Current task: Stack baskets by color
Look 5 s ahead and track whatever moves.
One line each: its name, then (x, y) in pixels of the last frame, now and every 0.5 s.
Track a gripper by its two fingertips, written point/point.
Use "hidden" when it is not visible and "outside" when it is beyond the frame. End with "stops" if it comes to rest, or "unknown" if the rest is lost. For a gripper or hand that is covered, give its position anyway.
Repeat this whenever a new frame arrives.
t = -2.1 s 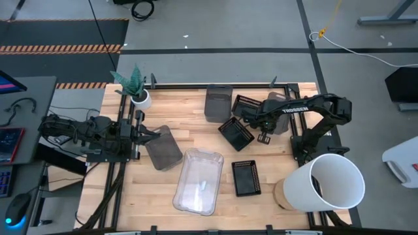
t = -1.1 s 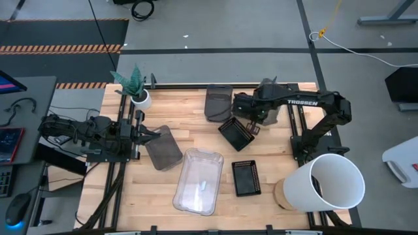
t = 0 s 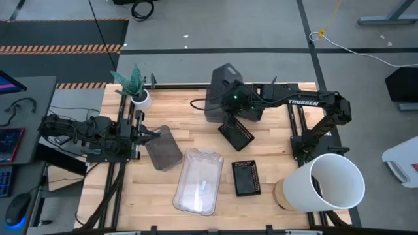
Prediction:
gray translucent container: (230, 88) (217, 90) (214, 91) (220, 98) (221, 101) stops
robot's left gripper: (161, 135)/(161, 136) (160, 135)/(160, 136) (161, 135)/(161, 136) (161, 136)/(161, 136) (161, 136)/(161, 136) (161, 136)/(161, 137) (162, 132)/(163, 133) (161, 127)/(161, 128) (166, 124)/(167, 125) (165, 124)/(166, 126) (160, 125)/(163, 128)
robot's right gripper: (221, 108)/(221, 108) (210, 110)/(210, 110) (211, 110)/(211, 109) (219, 116)/(219, 116) (219, 118)/(219, 116) (222, 119)/(223, 115) (224, 115)/(225, 111) (236, 125)/(237, 120) (244, 136)/(245, 132) (252, 139)/(252, 135) (253, 140)/(253, 136)

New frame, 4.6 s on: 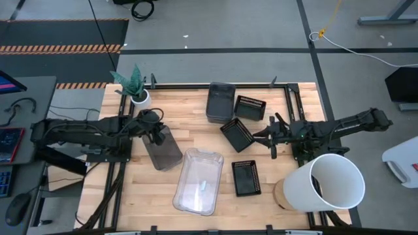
gray translucent container: (221, 102) (221, 102) (221, 102) (221, 102) (221, 102) (221, 102) (221, 102) (221, 102) (221, 102) (219, 103) (212, 108)
gray translucent container: (220, 104) (220, 104) (220, 104) (220, 104) (220, 104) (220, 104) (220, 104) (220, 104) (220, 104) (219, 105) (212, 110)
gray translucent container: (163, 148) (163, 148) (163, 148) (163, 148) (164, 148) (169, 138) (180, 115) (206, 98) (216, 93) (214, 96) (207, 102)
robot's left gripper: (164, 124)/(166, 126) (161, 126)/(163, 129) (160, 125)/(163, 128) (155, 127)/(158, 131) (155, 134)/(157, 137) (161, 130)/(161, 131) (172, 96)/(172, 96) (202, 73)/(202, 73) (214, 70)/(214, 70) (216, 73)/(216, 73) (209, 81)/(209, 81)

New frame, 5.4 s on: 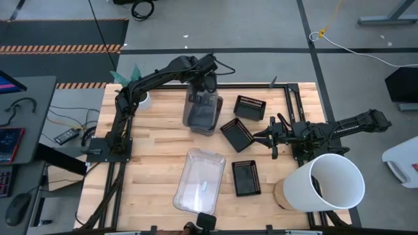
gray translucent container: (205, 114) (201, 116) (197, 117) (197, 117) (197, 117) (193, 120) (190, 122) stops
gray translucent container: (205, 116) (201, 118) (197, 119) (197, 119) (197, 119) (193, 122) (190, 124) stops
gray translucent container: (201, 107) (197, 111) (196, 114) (197, 113) (197, 112) (192, 115) (190, 118) (189, 118) (188, 119) (187, 121) (188, 123)
robot's left gripper: (204, 87)/(203, 88) (199, 93)/(199, 93) (202, 92)/(200, 96) (205, 89)/(202, 96) (203, 94)/(202, 95) (197, 100)/(197, 100) (199, 101)/(198, 103) (199, 98)/(197, 105) (194, 104)/(193, 105) (192, 107)/(192, 107) (195, 103)/(194, 109)

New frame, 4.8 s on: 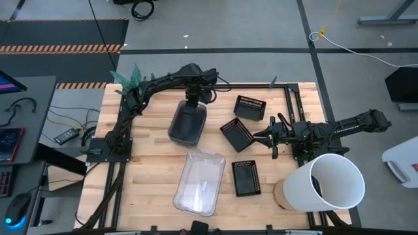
robot's left gripper: (194, 105)/(193, 108) (198, 95)/(197, 103) (204, 106)/(203, 110) (198, 124)/(198, 127) (196, 129)/(196, 131) (182, 125)/(182, 125) (165, 123)/(165, 123) (152, 120)/(153, 120) (151, 122)/(151, 122) (154, 134)/(153, 135) (154, 133)/(153, 134)
robot's right gripper: (253, 139)/(252, 135) (253, 139)/(252, 135) (253, 139)/(252, 135) (253, 139)/(252, 135) (252, 136)/(252, 132) (243, 144)/(243, 142) (238, 154)/(239, 151) (241, 159)/(242, 153) (243, 163)/(243, 156) (242, 167)/(243, 160) (244, 166)/(244, 164)

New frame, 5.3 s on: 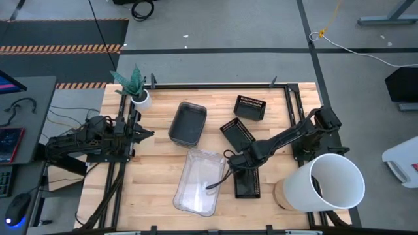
small black basket: (246, 181) (247, 172) (244, 151) (240, 137) (240, 135) (241, 141) (242, 148) (244, 156) stops
small black basket: (238, 135) (238, 135) (238, 135) (238, 135) (238, 135) (239, 140) (242, 149) (244, 157) stops
robot's right gripper: (245, 166)/(245, 166) (246, 157)/(246, 157) (242, 136)/(242, 136) (238, 119)/(238, 119) (235, 119)/(235, 119) (234, 133)/(234, 132) (239, 144)/(239, 142) (241, 146)/(240, 141) (241, 126)/(242, 121) (249, 114)/(250, 109) (257, 107)/(259, 102)

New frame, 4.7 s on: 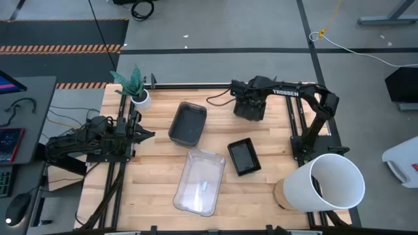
robot's right gripper: (253, 109)/(255, 105) (255, 106)/(258, 102) (243, 105)/(244, 99) (237, 107)/(236, 98) (238, 108)/(236, 99) (238, 109)/(235, 102) (239, 109)/(236, 102) (238, 110)/(234, 103) (239, 108)/(237, 104) (240, 104)/(239, 104) (241, 102)/(241, 102)

